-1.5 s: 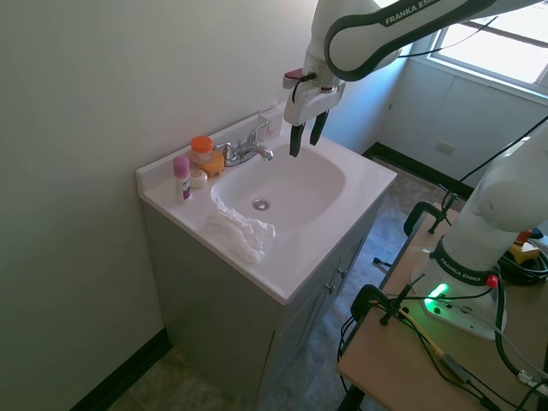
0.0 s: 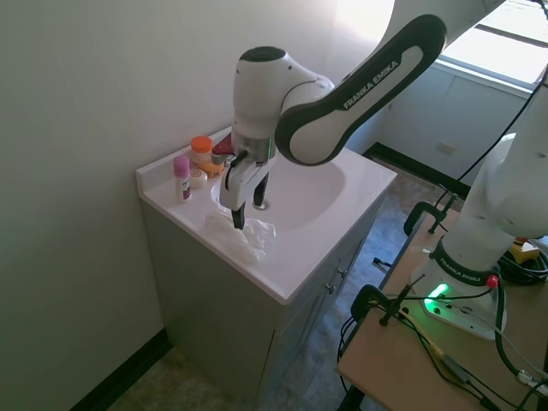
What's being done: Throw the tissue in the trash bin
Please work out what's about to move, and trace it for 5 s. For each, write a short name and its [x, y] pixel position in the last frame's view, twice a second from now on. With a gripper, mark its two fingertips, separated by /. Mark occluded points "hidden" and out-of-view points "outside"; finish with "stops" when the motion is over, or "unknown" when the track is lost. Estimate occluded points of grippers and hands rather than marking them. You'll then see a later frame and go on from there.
crumpled white tissue: [241, 232] [241, 233] [240, 228] [236, 222] [235, 184] [284, 98] [368, 31] [362, 81] [349, 105] hidden hidden
gripper: [258, 200]/[241, 222] [257, 222]/[241, 246] [256, 223]/[242, 243] [250, 223]/[242, 233] [242, 207]/[240, 208] [278, 84]/[278, 84] [377, 42]/[377, 42] [362, 91]/[362, 91] [352, 112]/[352, 112] [348, 113]/[342, 112] [350, 110]/[336, 107]

